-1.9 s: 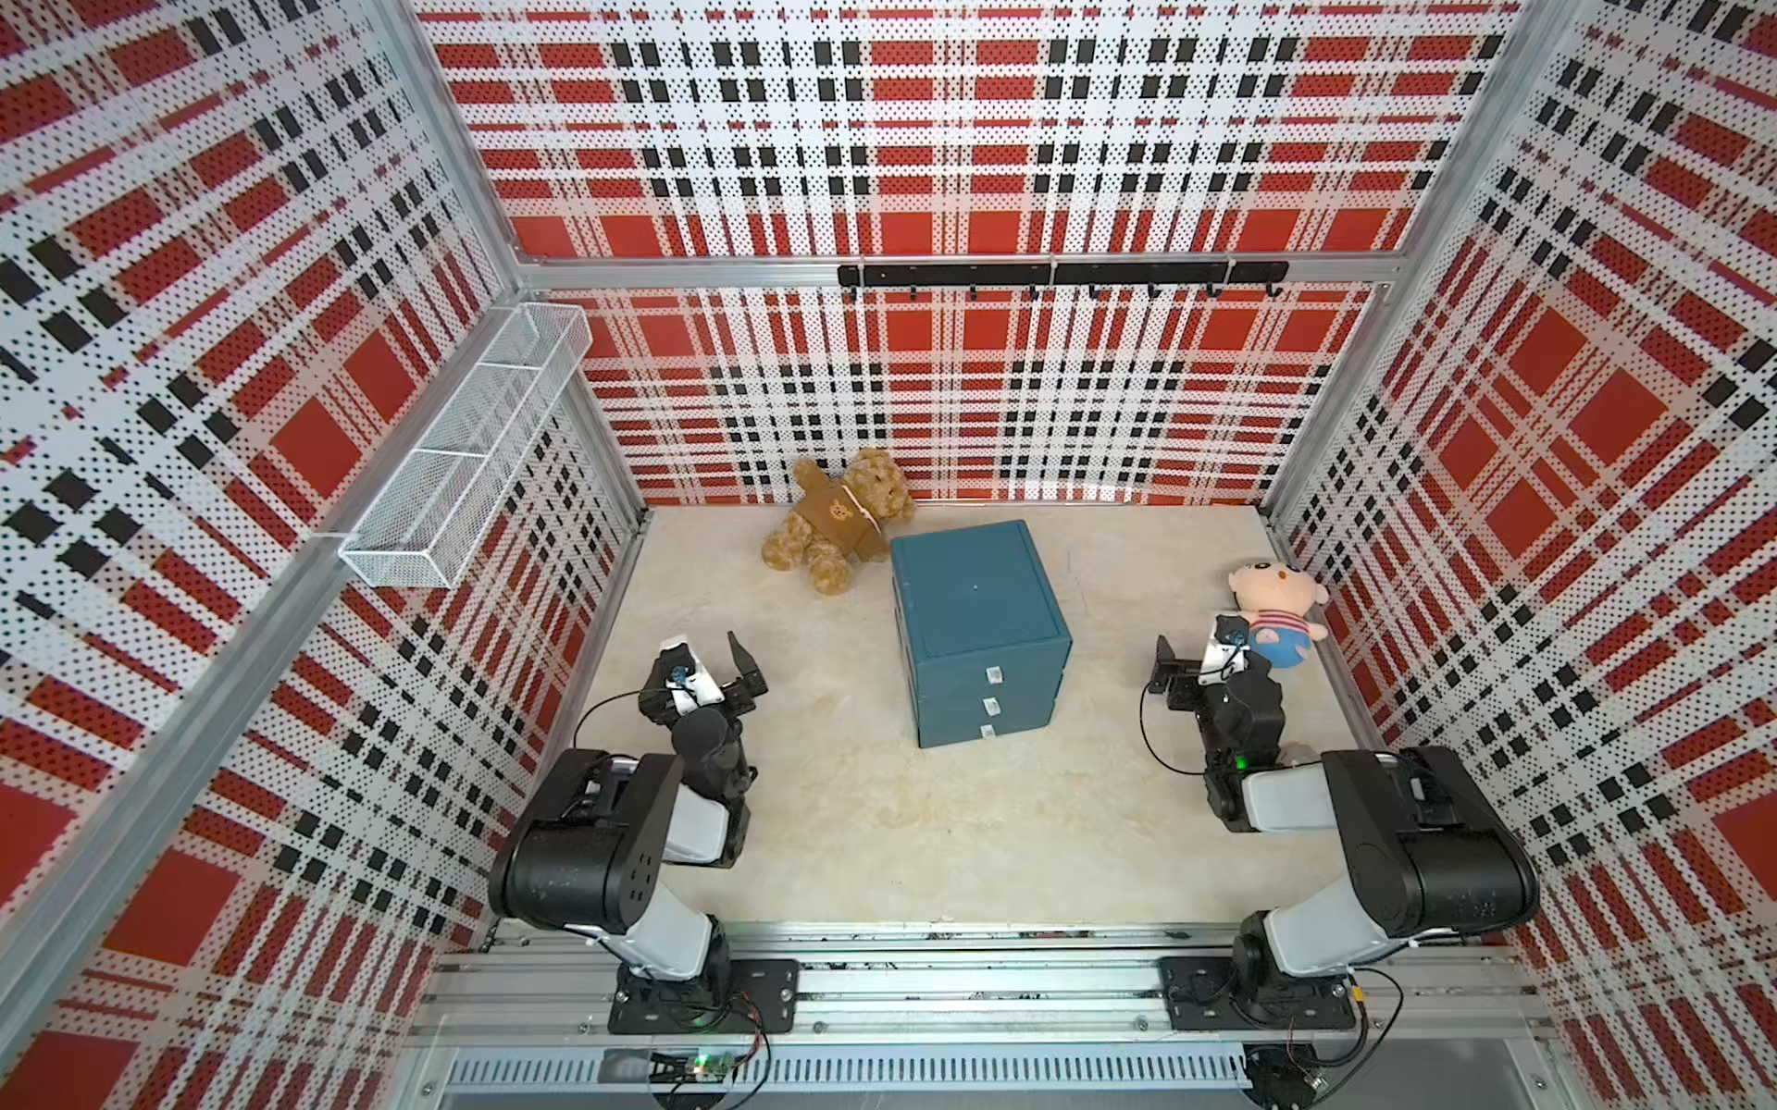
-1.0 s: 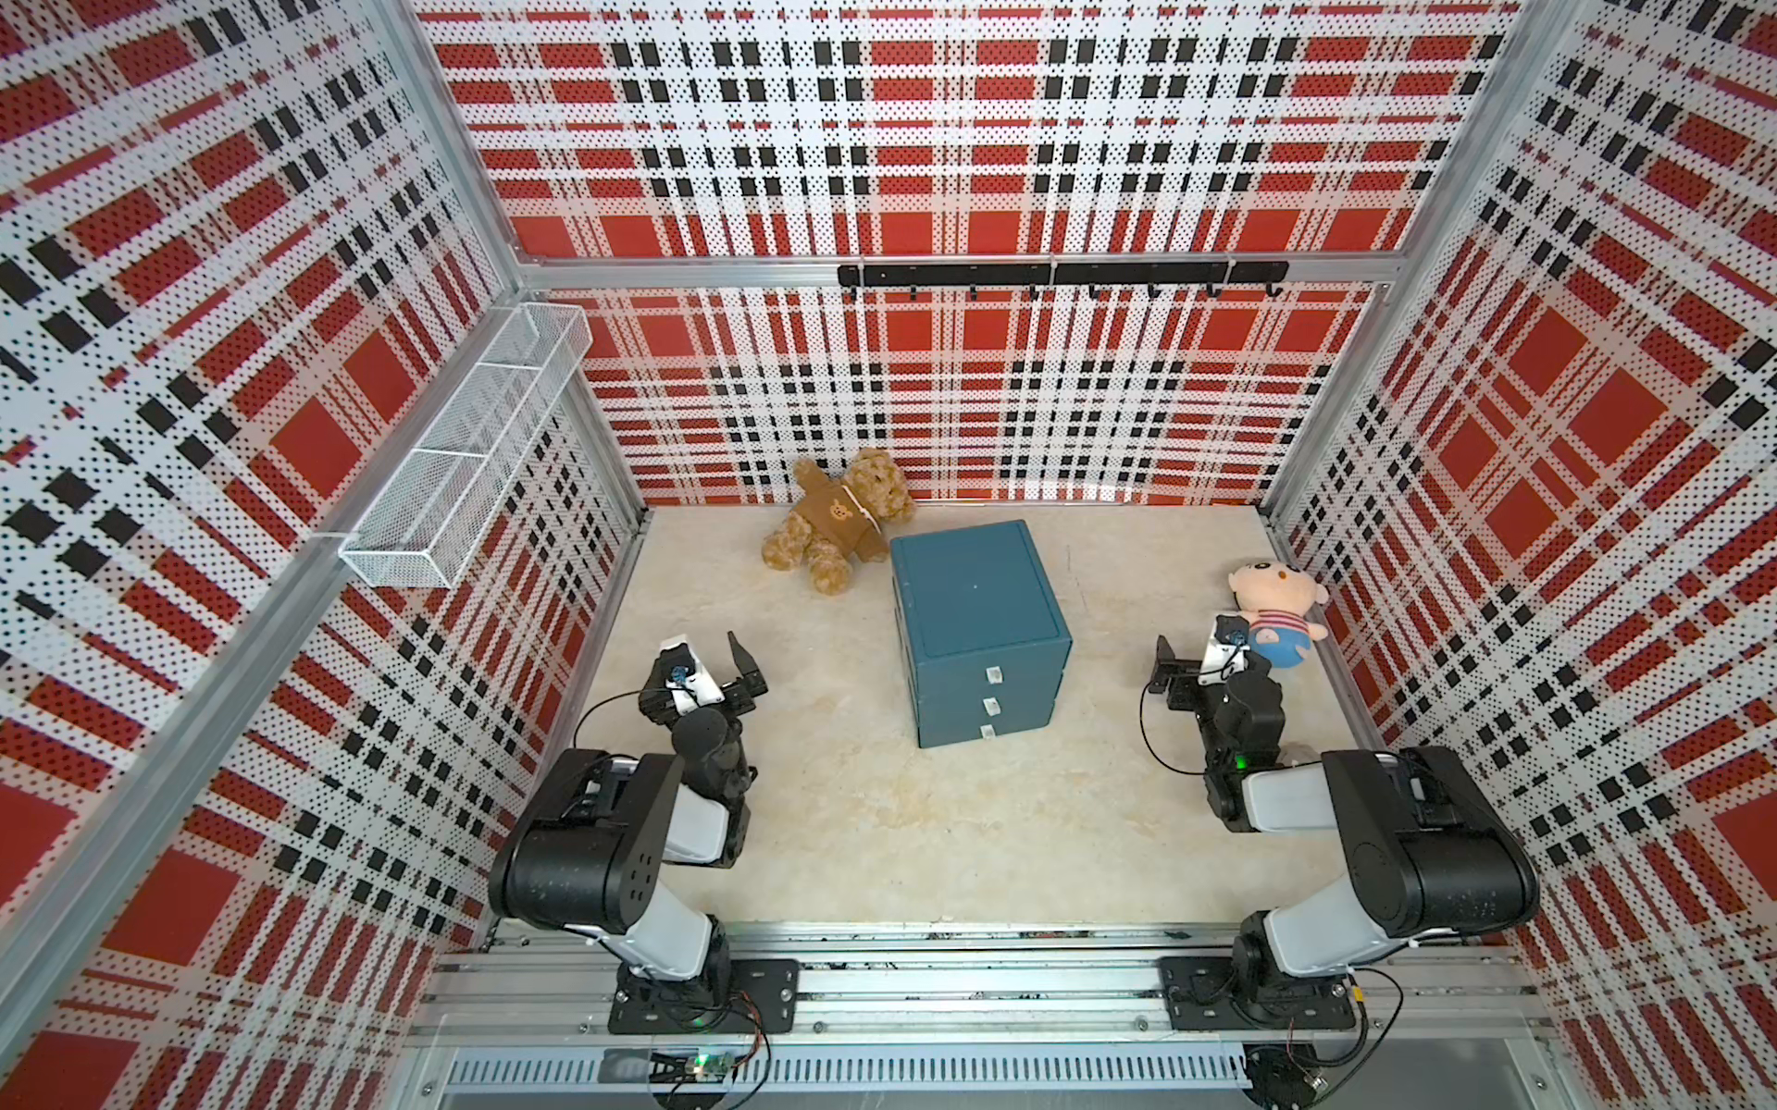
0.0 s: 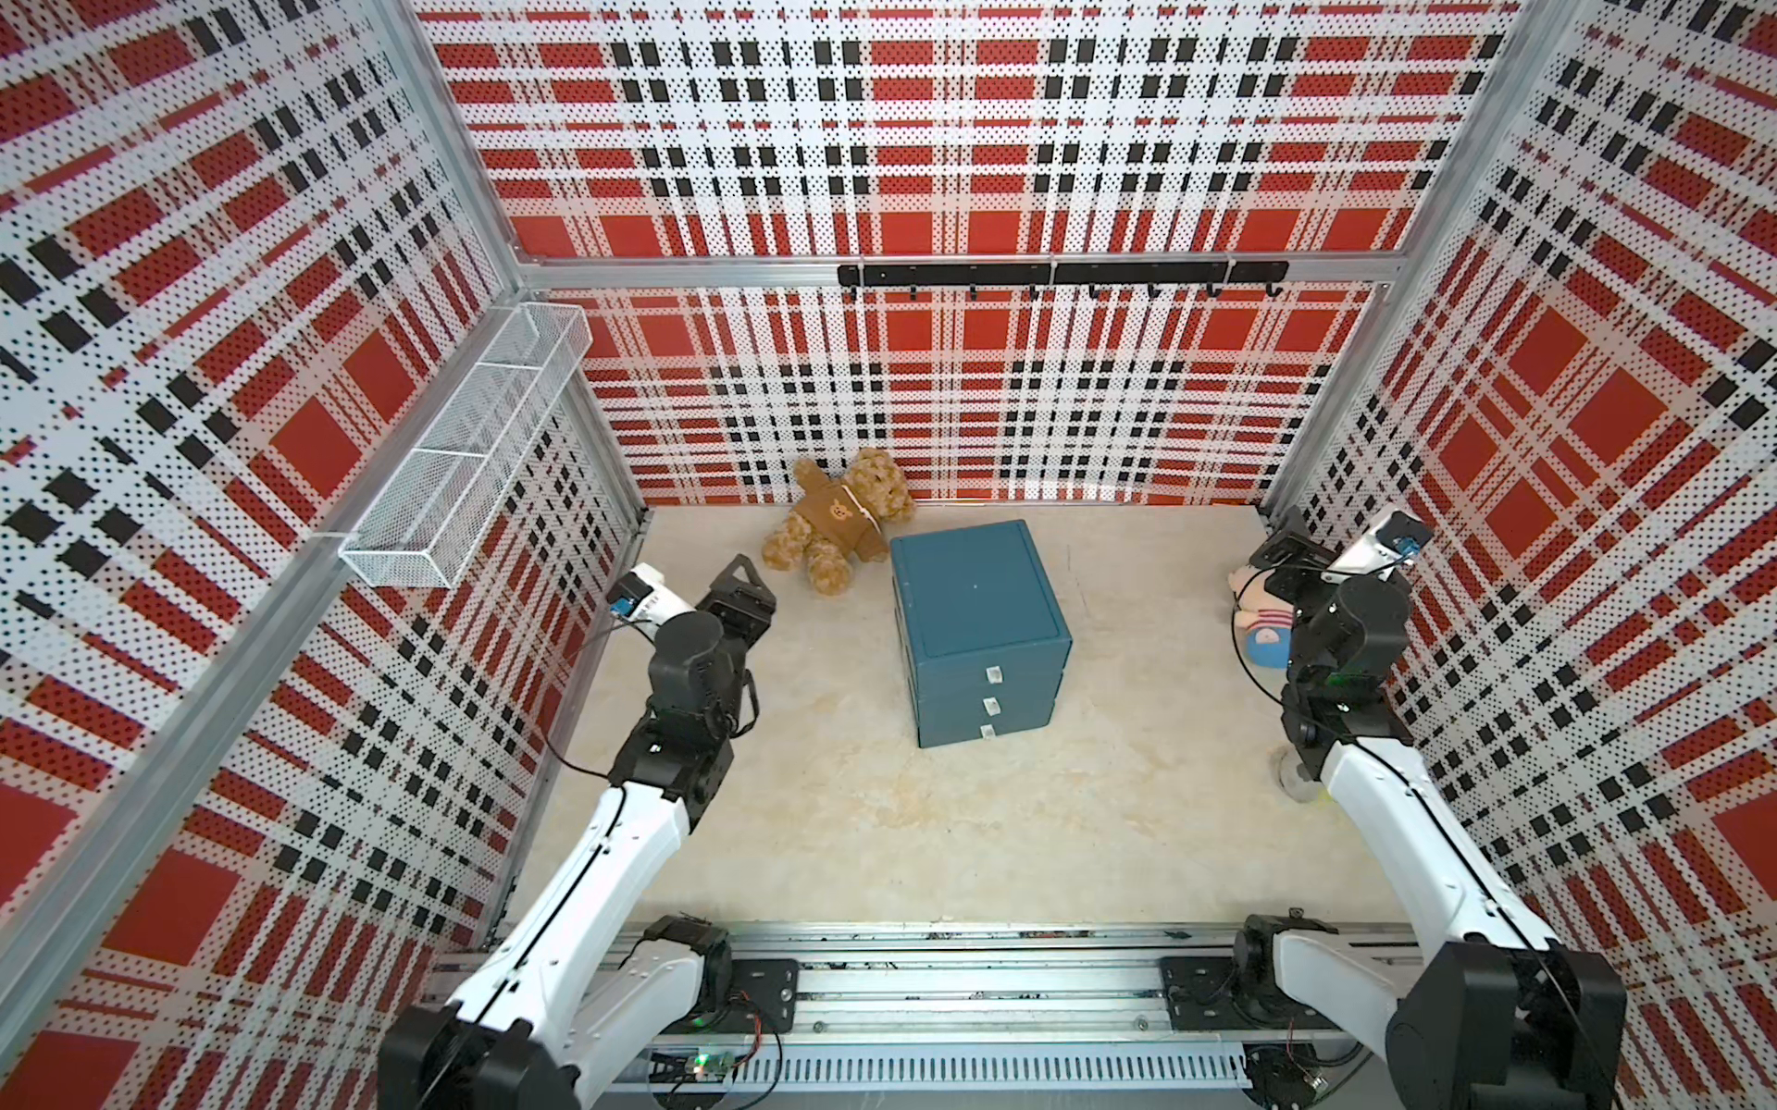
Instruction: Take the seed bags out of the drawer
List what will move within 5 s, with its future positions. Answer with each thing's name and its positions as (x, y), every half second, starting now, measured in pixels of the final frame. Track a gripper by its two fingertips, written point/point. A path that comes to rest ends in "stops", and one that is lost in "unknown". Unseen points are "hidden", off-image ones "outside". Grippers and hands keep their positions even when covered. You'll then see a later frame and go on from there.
teal drawer with white pull tab: (983, 616) (983, 616) (983, 616) (983, 616) (983, 616) (983, 616) (981, 614) (975, 611) (991, 603) (1019, 633) (1048, 669)
robot's left gripper: (719, 594)/(748, 559) (863, 629)/(886, 603) (837, 635)/(859, 605) (822, 618)/(851, 589) (824, 636)/(851, 607) (818, 647)/(843, 618) (811, 650)/(835, 620) (804, 655)/(828, 625) (804, 658)/(827, 628) (822, 649)/(849, 619) (880, 645)/(917, 616)
robot's right gripper: (1290, 512)/(1365, 548) (1079, 566)/(1148, 571) (1045, 594)/(1077, 602) (1078, 657)/(1117, 669) (1004, 658)/(1022, 677) (991, 669)/(1006, 690) (982, 665)/(994, 683) (980, 668)/(982, 671) (1022, 646)/(1024, 649) (1047, 666)/(1049, 669) (1077, 717)/(1080, 719)

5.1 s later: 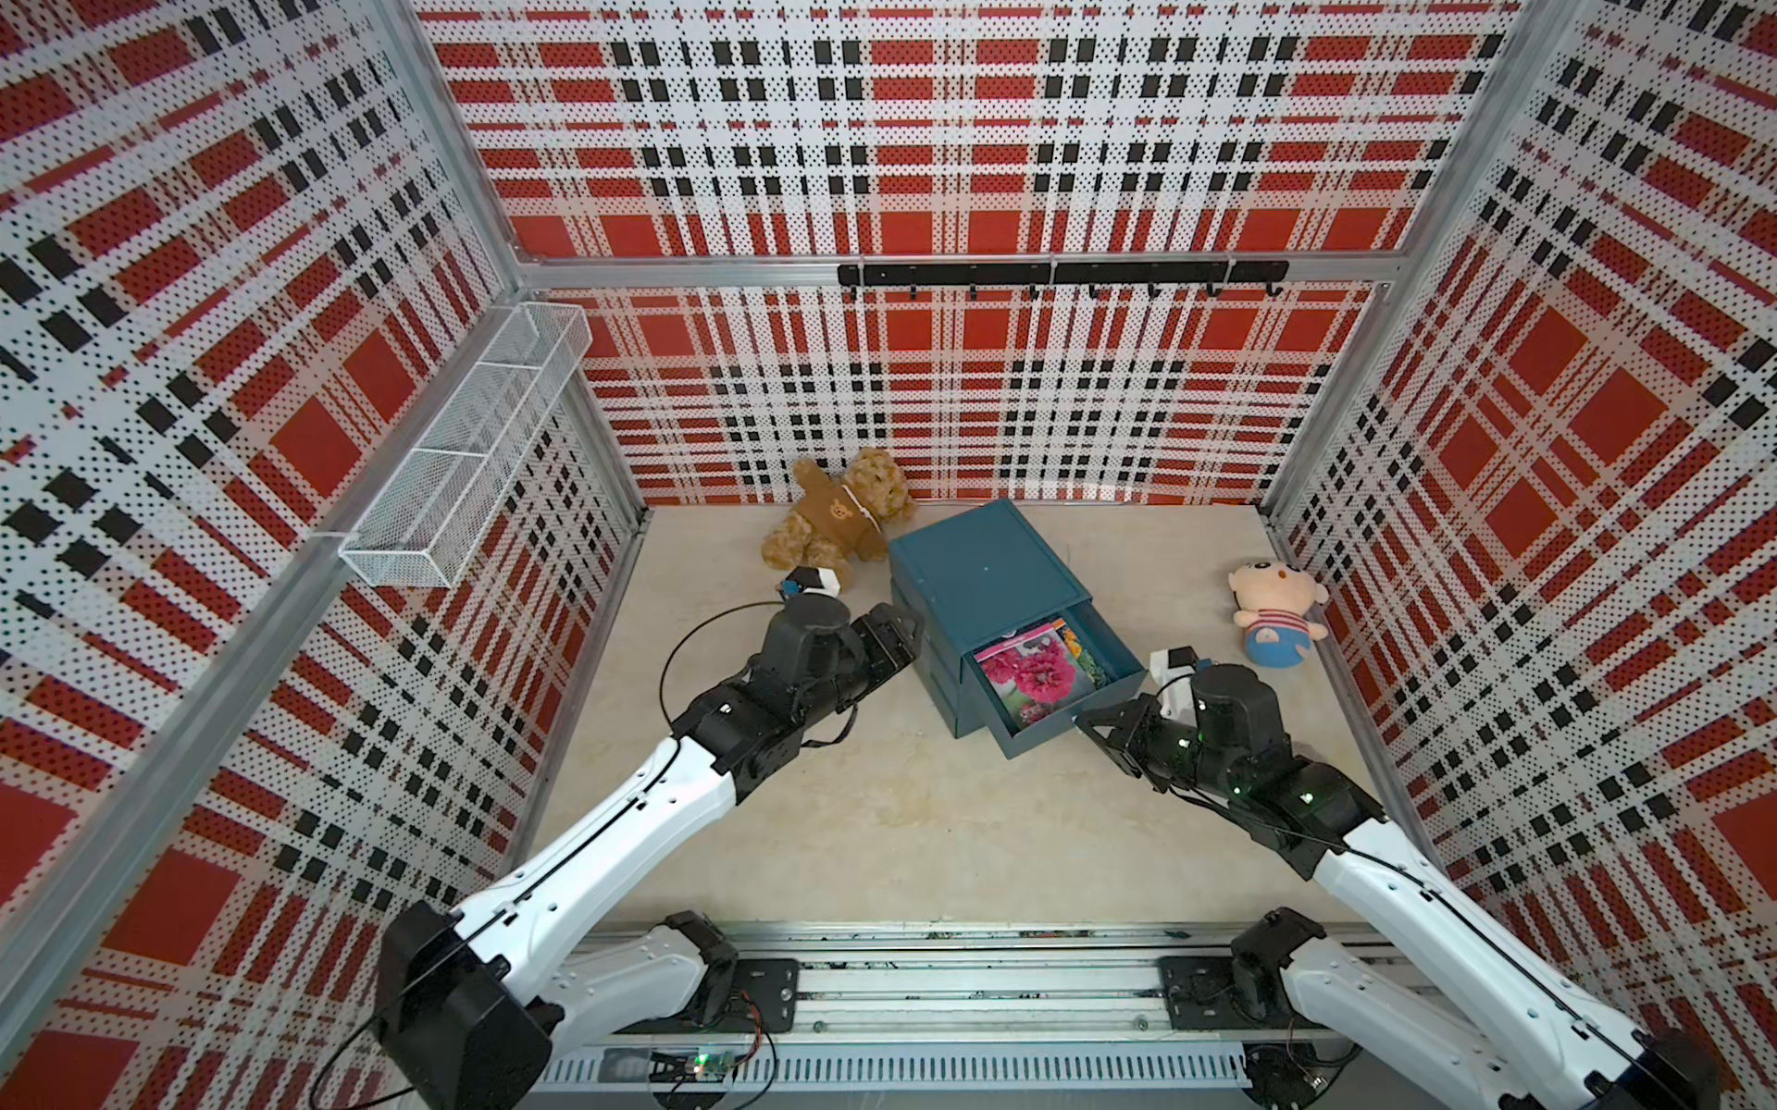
robot's left gripper: (883, 647)/(921, 618) (891, 646)/(930, 615) (899, 638)/(936, 607) (906, 624)/(942, 593) (914, 622)/(949, 592) stops
robot's right gripper: (1080, 720)/(1082, 723) (1090, 726)/(1092, 729) (1092, 722)/(1117, 743) (1122, 670)/(1162, 685) (1050, 634)/(1093, 635) (1043, 655)/(1090, 651) (1038, 667)/(1079, 664) (1029, 660)/(1042, 663) (1026, 661)/(1028, 662) (1026, 642)/(1028, 643) (1046, 640)/(1047, 642)

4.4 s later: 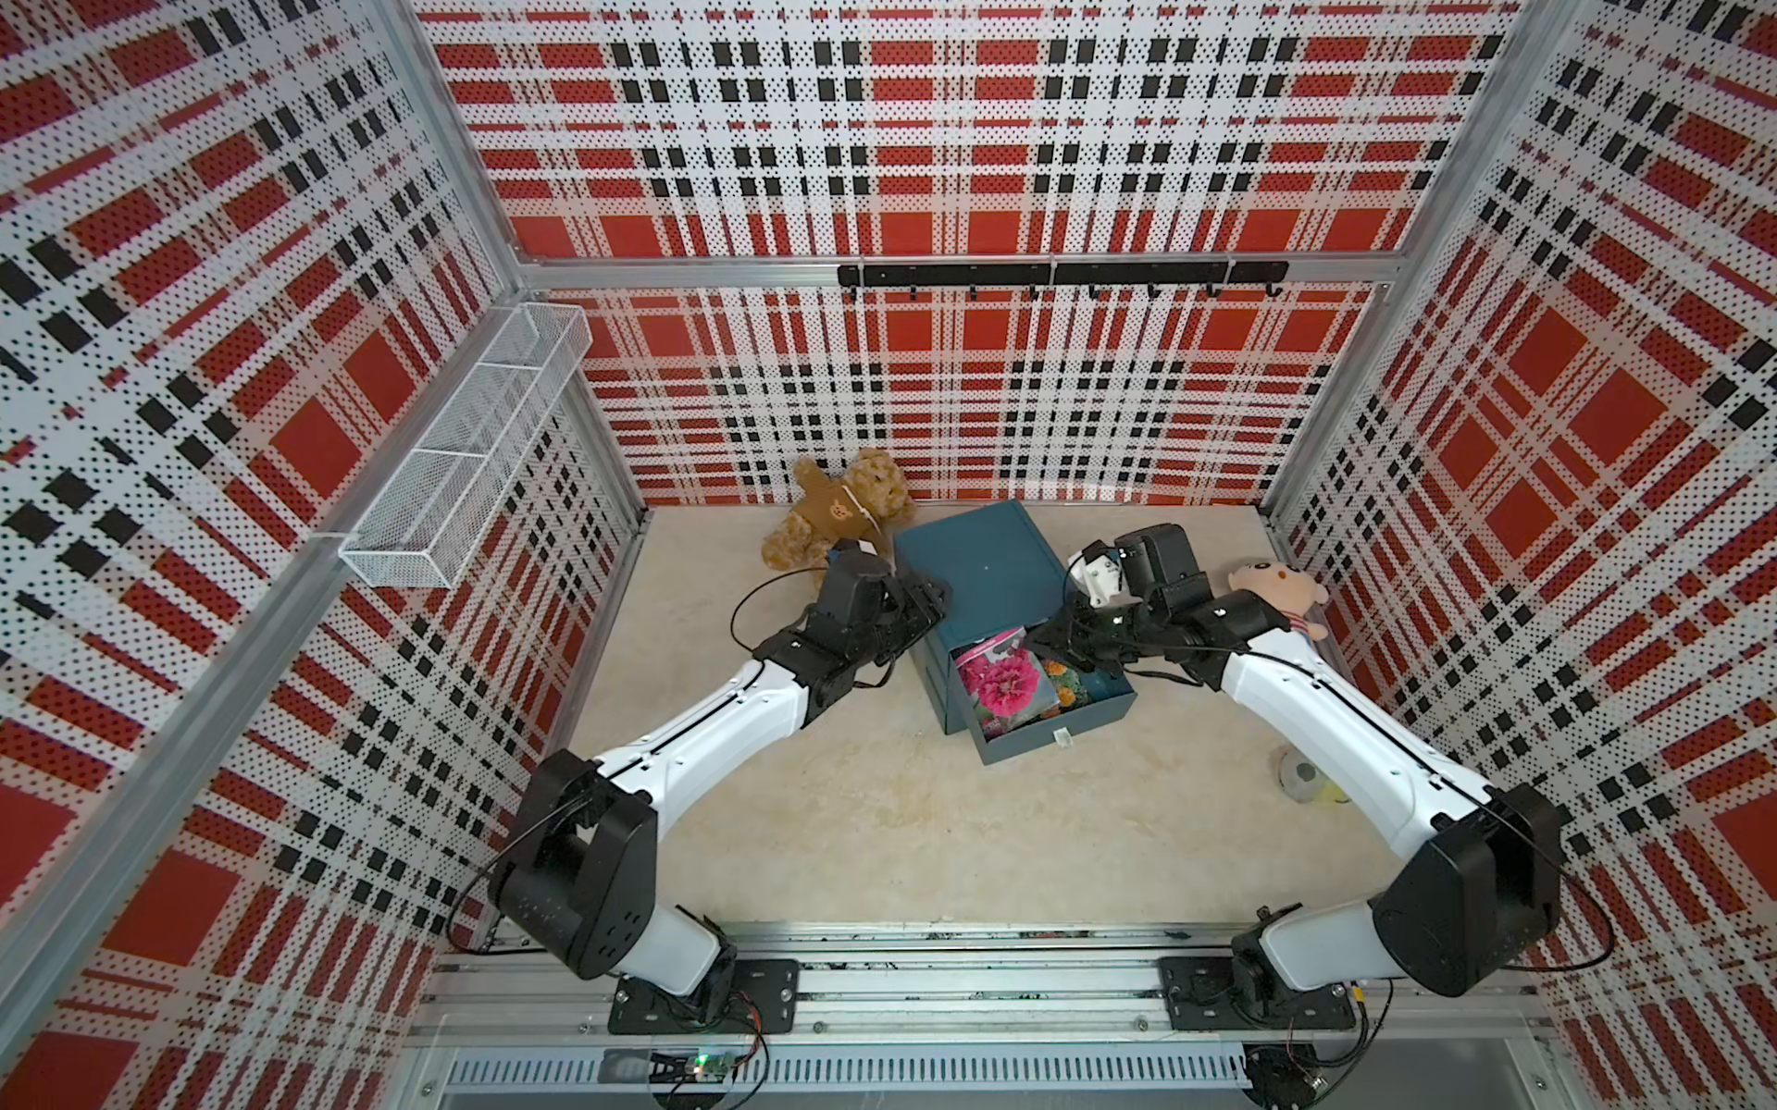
pink flower seed bag: (1002, 677) (1016, 673) (1030, 669) (1058, 655) (1151, 596) (1179, 601) (1148, 653) (1139, 670) stops
robot's right gripper: (1025, 643)/(1027, 645) (1042, 639)/(1043, 641) (1075, 644)/(1076, 646) (1094, 635)/(1096, 637) (1184, 578)/(1185, 579) (1217, 572)/(1219, 573) (1155, 658)/(1158, 659) (1179, 641)/(1210, 652) (1074, 563)/(1116, 565) (1024, 647)/(1076, 651) (1025, 652)/(1085, 659)

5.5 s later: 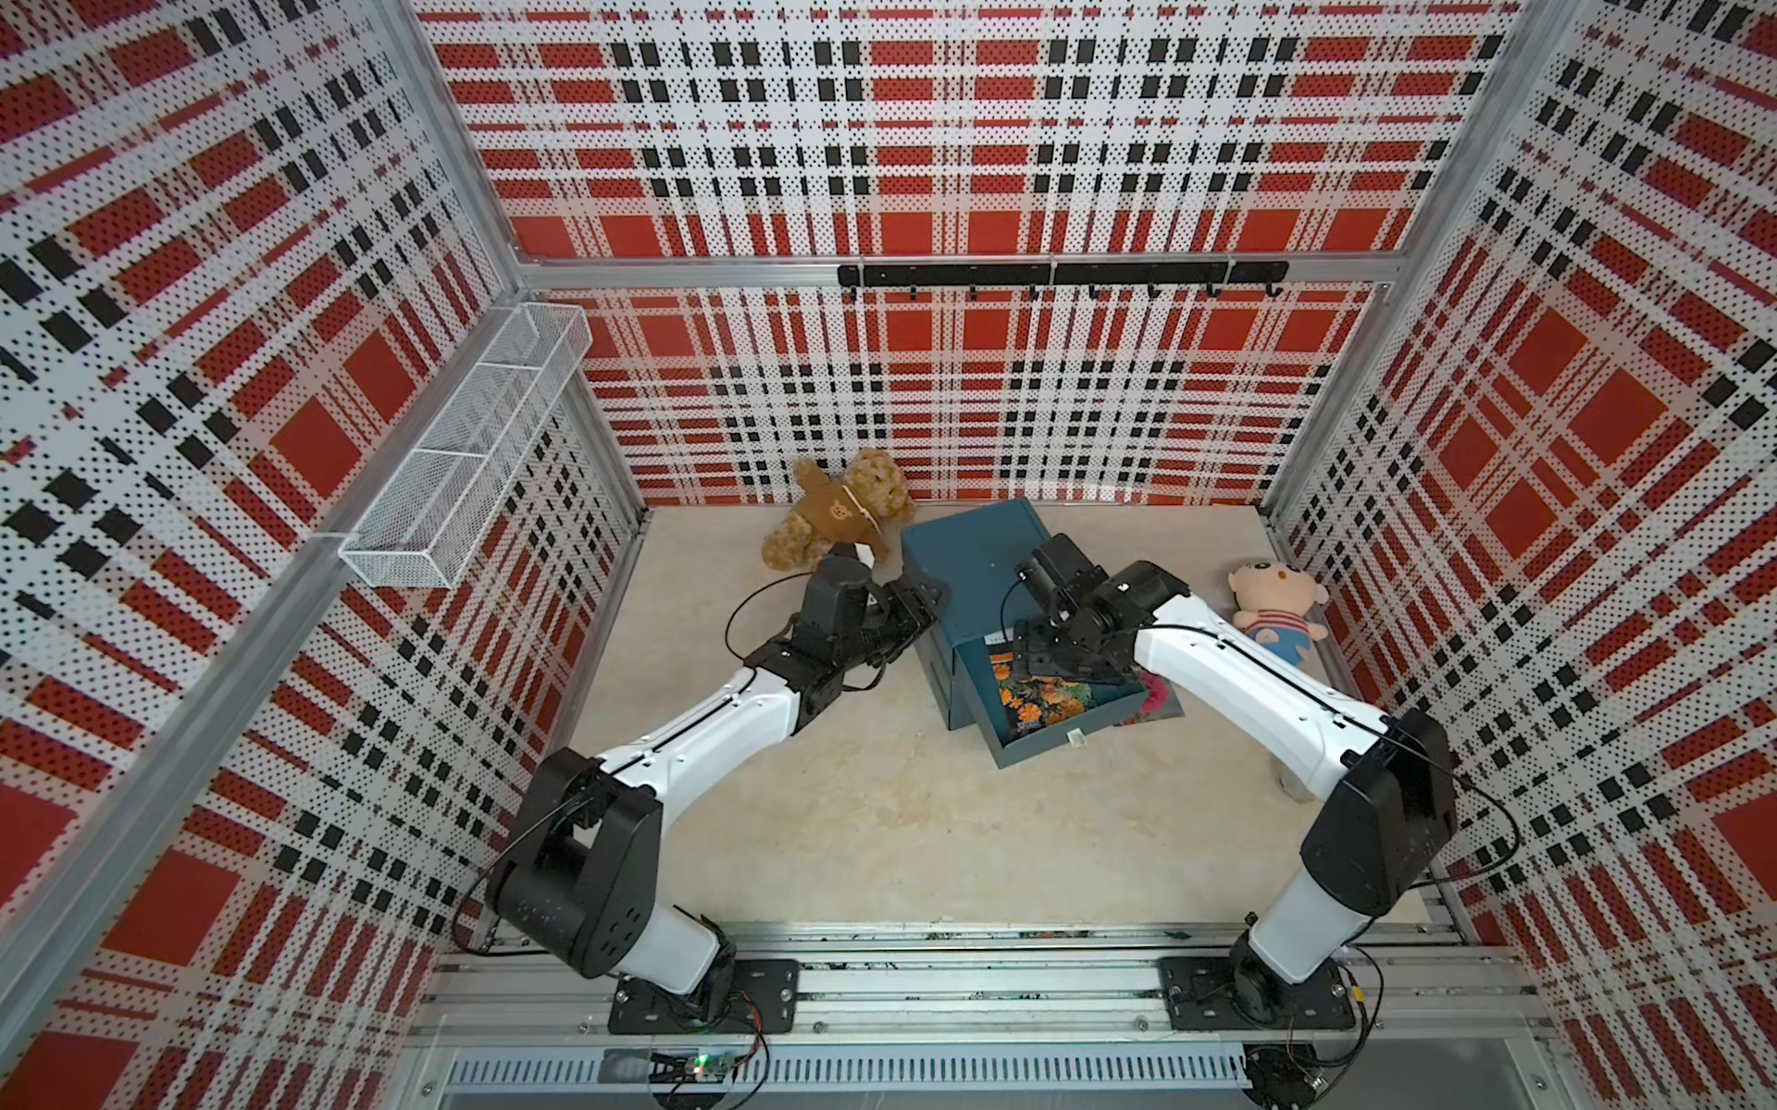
orange flower seed bag: (1036, 677) (1012, 681) (989, 685) (986, 685) (988, 681) (995, 677) (1006, 673) (1022, 672) (1094, 602) (1172, 555) (1159, 609)
robot's right gripper: (1026, 661)/(1088, 665) (1015, 657)/(1052, 662) (1019, 664)/(1027, 666) (1017, 661)/(1020, 661) (1019, 644)/(1022, 646) (1037, 641)/(1038, 644) (1055, 642)/(1057, 644) (1066, 641)/(1067, 644) (1145, 580)/(1146, 583) (1224, 540)/(1224, 542) (1196, 622)/(1198, 624)

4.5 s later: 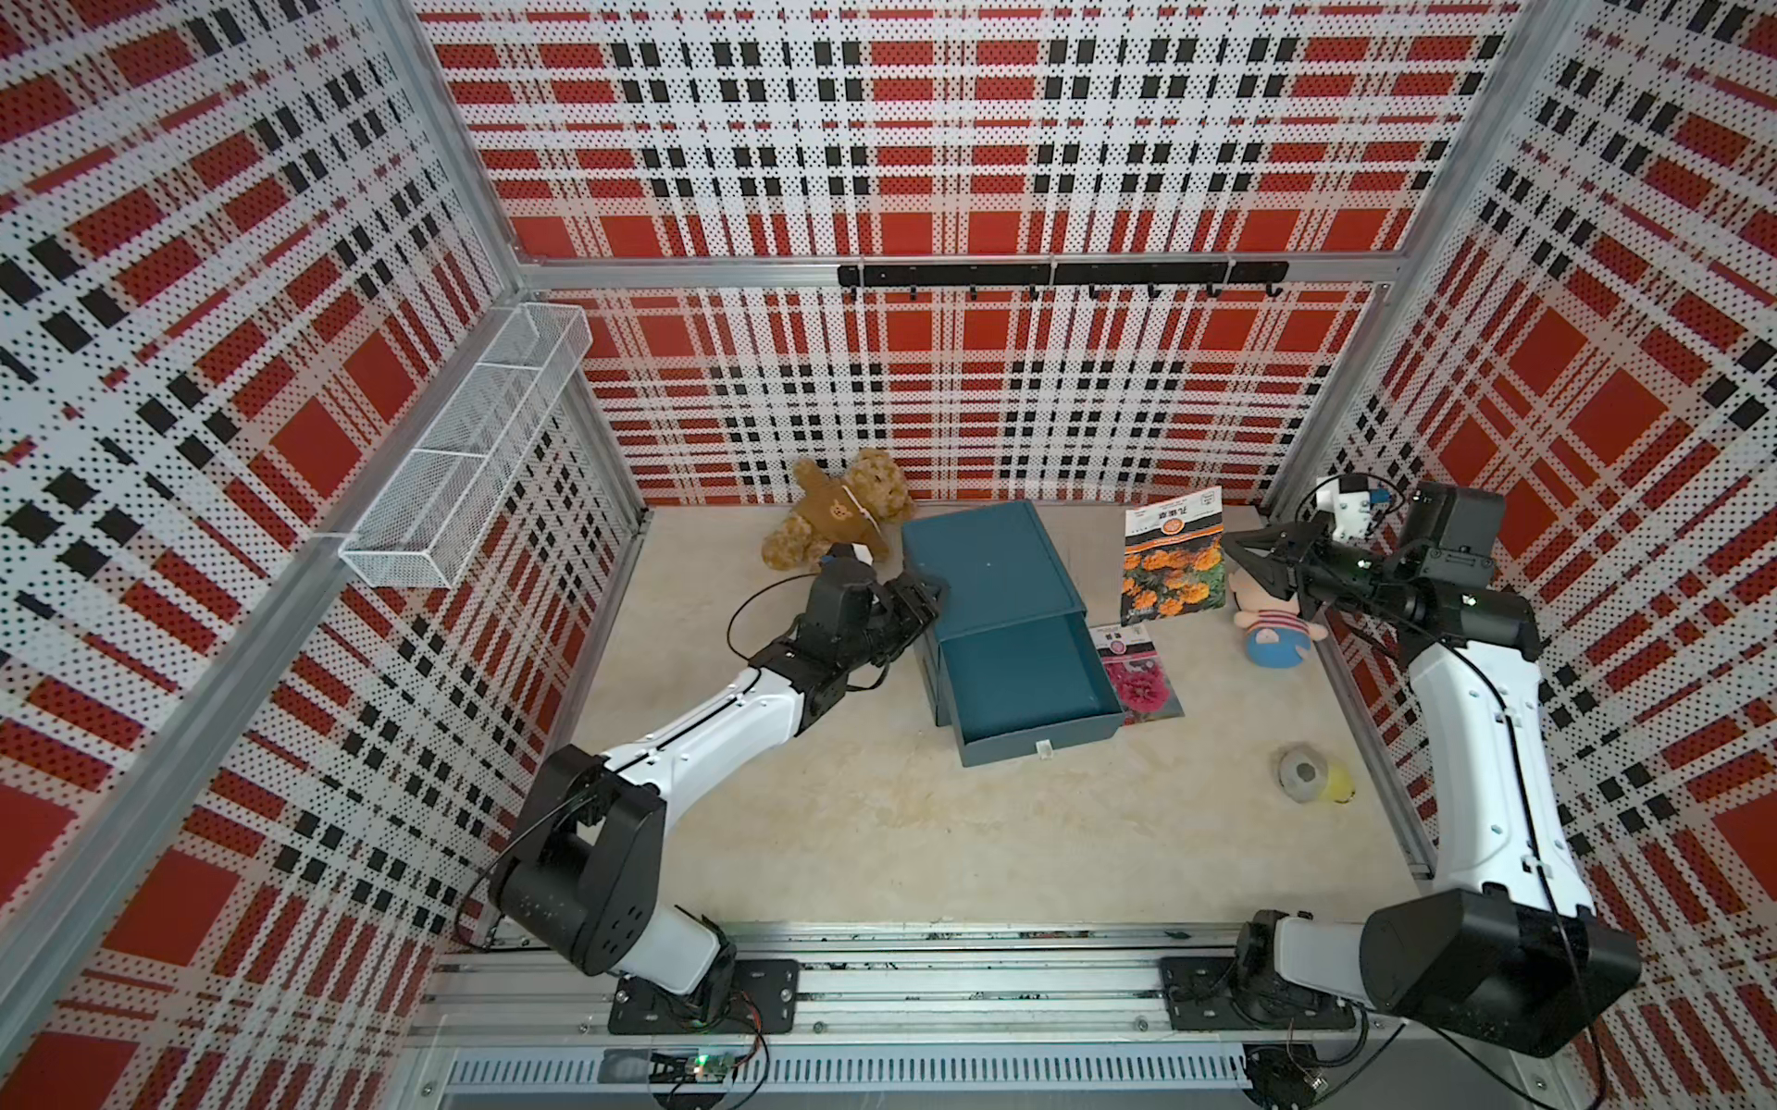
teal drawer with white pull tab: (1027, 683) (1029, 682) (1032, 681) (1033, 680) (1033, 680) (1033, 680) (1033, 680) (1030, 666) (1013, 628) (1000, 596) (989, 583)
orange flower seed bag: (1172, 555) (1159, 609) (1146, 664) (1138, 697) stops
robot's right gripper: (1224, 540)/(1224, 542) (1196, 622)/(1198, 624) (1172, 644)/(1174, 645) (1195, 642)/(1225, 653) (1181, 688)/(1200, 696) (1135, 750)/(1144, 753) (1067, 748)/(1082, 752) (1057, 718)/(1077, 724) (1032, 669)/(1052, 676) (1012, 640)/(1033, 648) (999, 626)/(1020, 635)

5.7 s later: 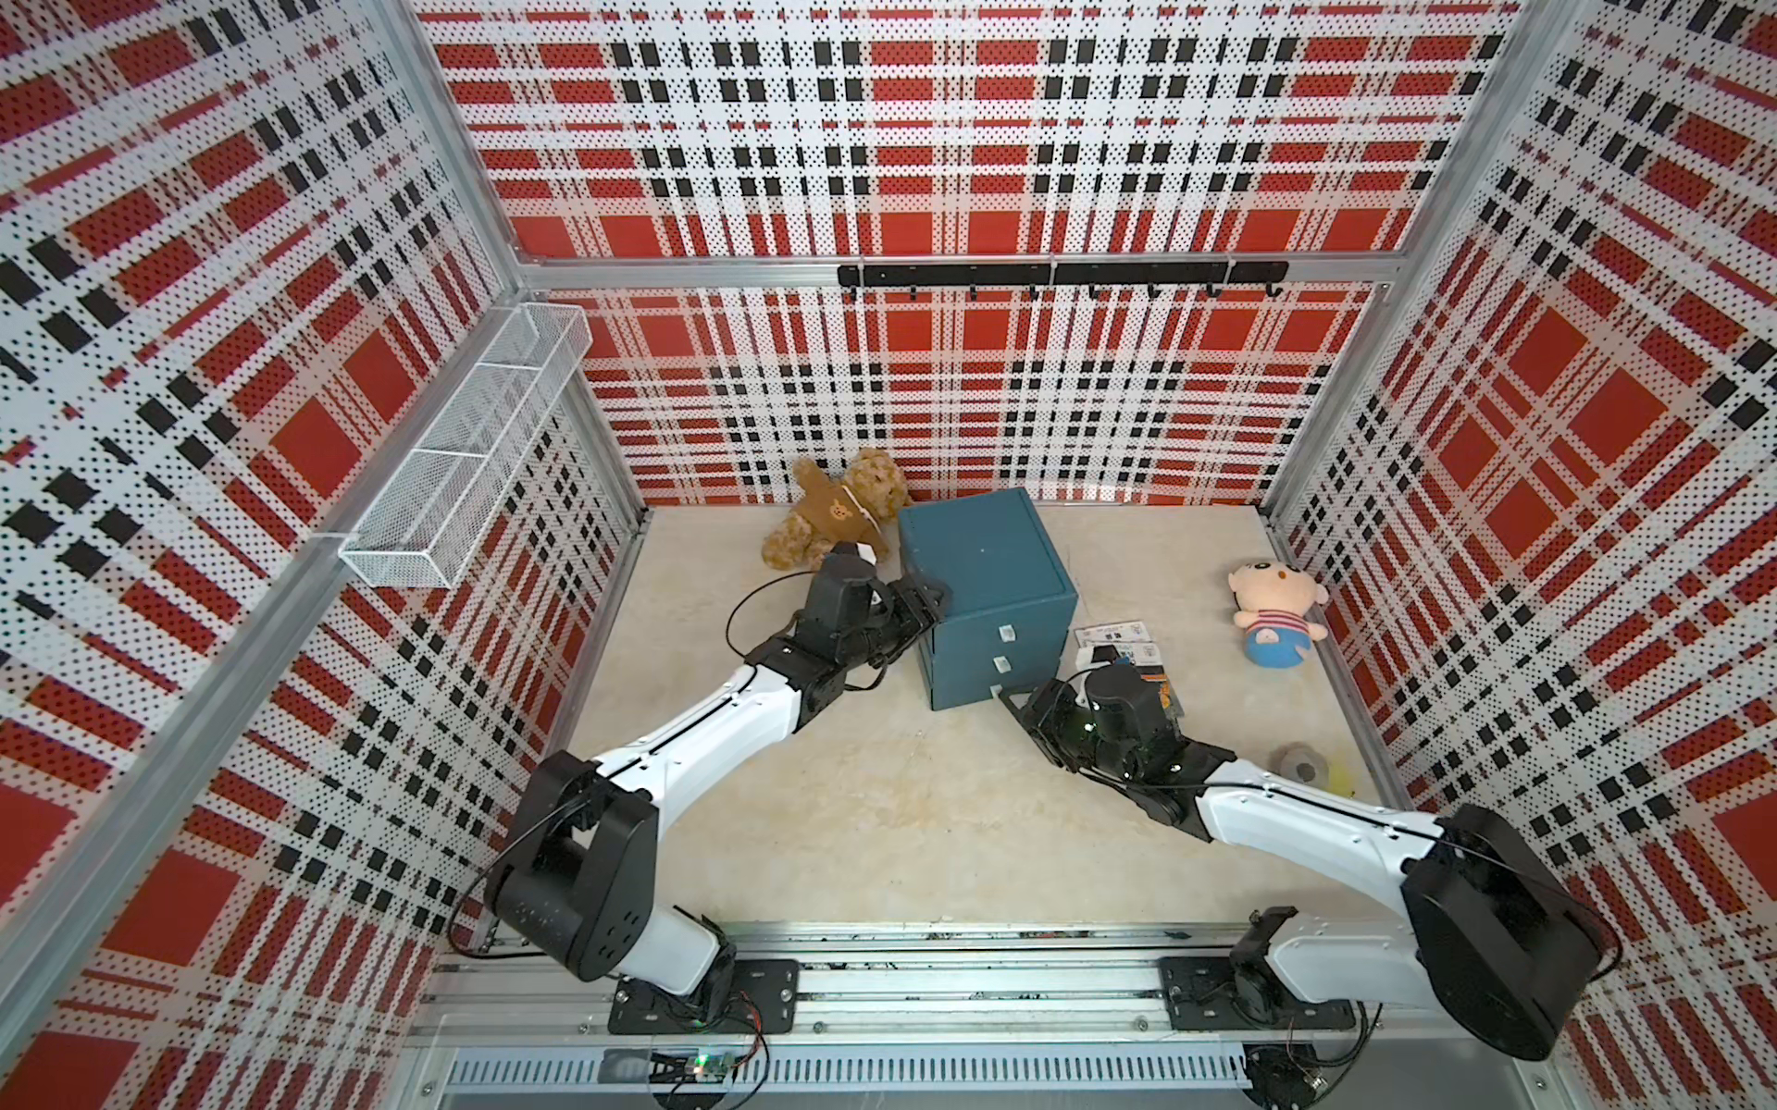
teal drawer with white pull tab: (989, 613) (989, 613) (989, 613) (989, 613) (989, 613) (997, 640) (1011, 677) (1019, 694) stops
pink flower seed bag: hidden hidden hidden hidden hidden (1005, 639) (1019, 672) stops
robot's right gripper: (1004, 692)/(1021, 714) (1002, 670)/(1007, 692) (1003, 666)/(1005, 684) (999, 661)/(1000, 677) (1003, 663)/(1003, 665) (1016, 691)/(1016, 694) (1029, 730)/(1029, 733) (1041, 754)/(1042, 757) (1026, 754)/(1026, 758) (1050, 750)/(1057, 787) (1087, 705)/(1108, 739)

